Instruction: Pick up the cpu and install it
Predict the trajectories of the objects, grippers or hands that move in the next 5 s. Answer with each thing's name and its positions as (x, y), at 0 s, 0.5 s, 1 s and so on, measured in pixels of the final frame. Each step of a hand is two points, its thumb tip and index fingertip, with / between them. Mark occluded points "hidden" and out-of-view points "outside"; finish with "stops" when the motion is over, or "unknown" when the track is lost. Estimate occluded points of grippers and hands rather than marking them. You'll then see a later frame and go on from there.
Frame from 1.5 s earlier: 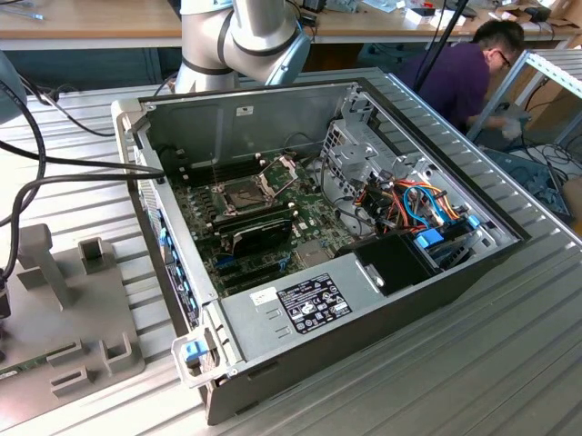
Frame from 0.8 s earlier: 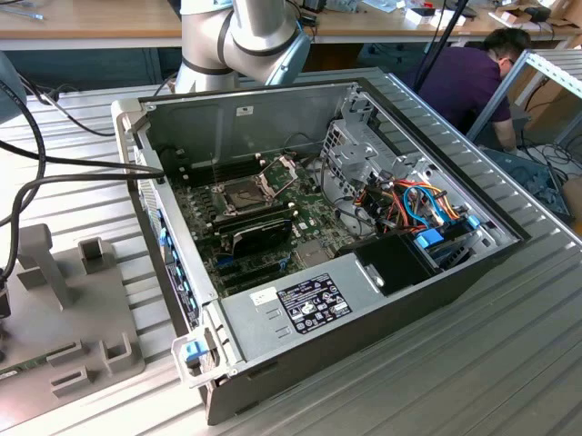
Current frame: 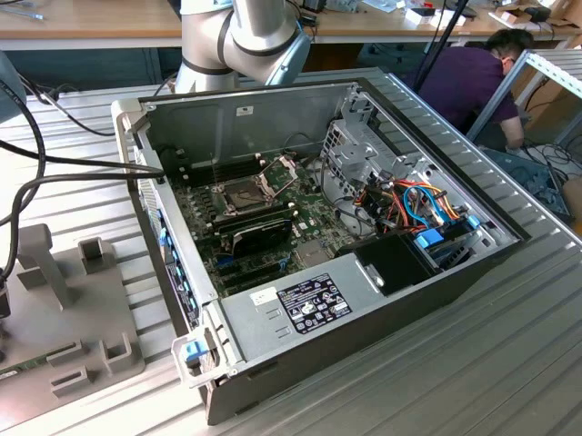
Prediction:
white-gloved human hand: outside outside outside outside outside outside outside outside outside (494, 53)/(500, 48) (521, 47)/(532, 46)

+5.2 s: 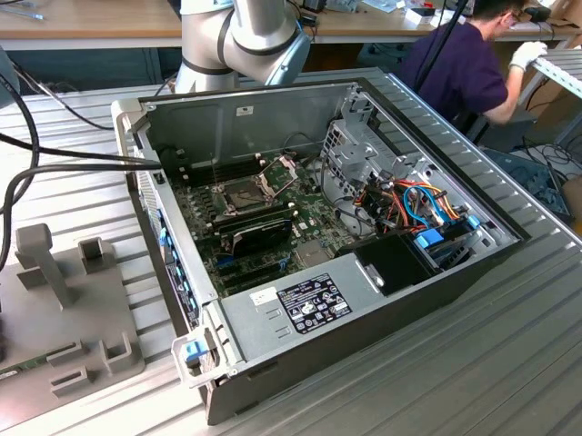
white-gloved human hand: (532, 45)/(545, 45) (531, 45)/(543, 47) (530, 45)/(542, 47) (529, 45)/(541, 48) (529, 45)/(541, 48) (541, 39)/(552, 42) (567, 44)/(578, 52) stops

